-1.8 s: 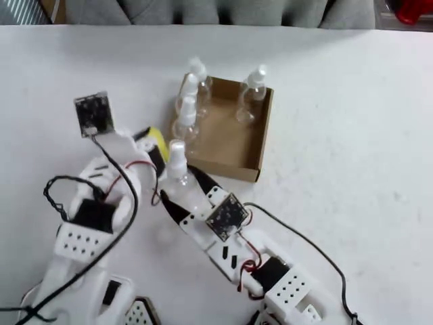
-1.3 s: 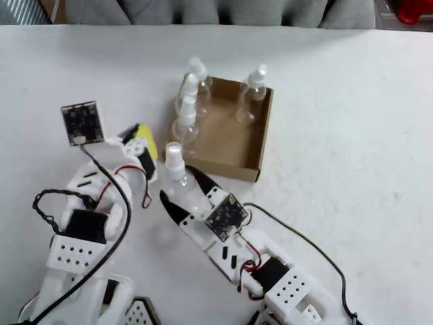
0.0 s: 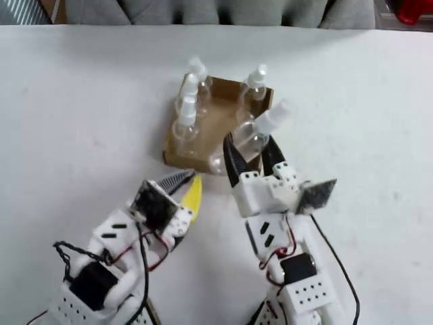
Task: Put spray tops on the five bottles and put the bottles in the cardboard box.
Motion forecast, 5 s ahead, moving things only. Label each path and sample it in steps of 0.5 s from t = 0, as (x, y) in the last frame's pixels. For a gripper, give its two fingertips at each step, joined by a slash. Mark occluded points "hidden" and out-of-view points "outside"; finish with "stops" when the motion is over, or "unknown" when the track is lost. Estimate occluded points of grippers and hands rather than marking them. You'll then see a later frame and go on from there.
clear spray bottle: (246, 137) (232, 142) (228, 149) (227, 155) (225, 161) (224, 164) (232, 160) (244, 152) (253, 143) (260, 134) (258, 124)
left gripper: (196, 171)/(200, 175) (220, 213)/(223, 219) (222, 212)/(224, 218) (218, 201)/(221, 206) (214, 190)/(217, 194) (214, 187)/(218, 191) (178, 177)/(183, 181) (128, 175)/(133, 178) (109, 175)/(115, 177) (108, 171)/(114, 173) (108, 171)/(114, 173)
right gripper: (229, 133)/(266, 133) (211, 142)/(251, 139) (205, 150)/(246, 146) (203, 156)/(244, 154) (201, 163)/(242, 161) (203, 162)/(243, 160) (211, 159)/(250, 154) (222, 149)/(261, 144) (231, 137)/(271, 135) (237, 127)/(279, 127) (236, 120)/(276, 118)

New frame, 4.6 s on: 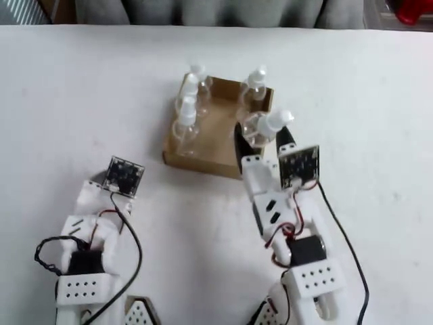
clear spray bottle: (260, 129) (258, 123) (256, 118) (255, 120) (253, 122) (252, 123) stops
right gripper: (238, 123)/(280, 122) (236, 119)/(275, 117) (235, 116)/(272, 113) (236, 119)/(271, 115) (234, 120)/(269, 115) (233, 121)/(268, 115) (232, 122)/(267, 116) (232, 123)/(267, 116) (234, 123)/(270, 116) (234, 126)/(274, 116) (230, 127)/(278, 115)

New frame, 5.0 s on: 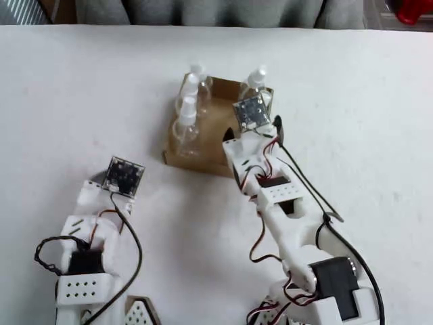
left gripper: (108, 171)/(114, 173) (108, 171)/(114, 173) (108, 171)/(114, 173) (108, 171)/(114, 173) (108, 171)/(114, 173) (108, 171)/(114, 173) (108, 171)/(114, 173) (108, 171)/(114, 173) (112, 193)/(117, 195) (112, 202)/(117, 204) (112, 205)/(117, 207)
right gripper: (230, 127)/(278, 115) (230, 127)/(279, 115) (231, 124)/(281, 112) (234, 123)/(285, 111) (251, 139)/(304, 130) (264, 169)/(317, 162) (267, 188)/(303, 183) (268, 207)/(282, 205) (268, 223)/(276, 221) stops

